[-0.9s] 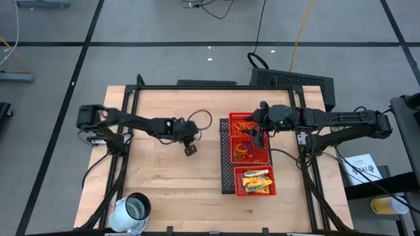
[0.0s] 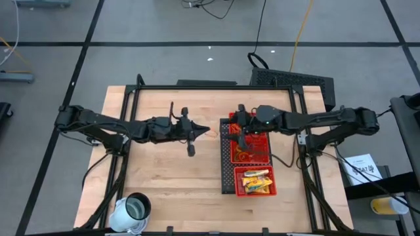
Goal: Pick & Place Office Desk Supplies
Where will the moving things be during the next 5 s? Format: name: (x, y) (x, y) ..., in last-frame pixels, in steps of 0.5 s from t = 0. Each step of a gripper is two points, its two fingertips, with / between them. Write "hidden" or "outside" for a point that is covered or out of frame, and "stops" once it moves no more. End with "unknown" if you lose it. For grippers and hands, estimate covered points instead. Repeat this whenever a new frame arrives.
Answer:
orange rubber band: (211, 134) (211, 136) (209, 134) (208, 131) hidden (238, 130) stops
robot's left gripper: (210, 129)/(210, 129) (212, 129)/(212, 129) (216, 131)/(216, 131) (216, 131)/(216, 131) (211, 121)/(214, 131) (201, 113)/(205, 124) (201, 113)/(205, 124) (161, 105)/(165, 116) (166, 119)/(170, 128) (165, 126)/(167, 135) (165, 130)/(167, 140)
robot's right gripper: (221, 135)/(222, 123) (209, 143)/(207, 129) (206, 142)/(205, 131) (207, 139)/(206, 139) (211, 135)/(211, 134) (236, 122)/(236, 122) (239, 124)/(241, 116) (271, 124)/(273, 112) (276, 126)/(277, 115) (274, 137)/(273, 126) (267, 140)/(265, 129)

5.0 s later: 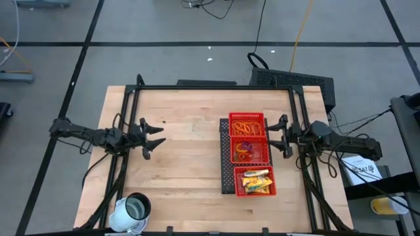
robot's right gripper: (267, 140)/(265, 129) (265, 140)/(264, 129) (266, 121)/(271, 112) stops

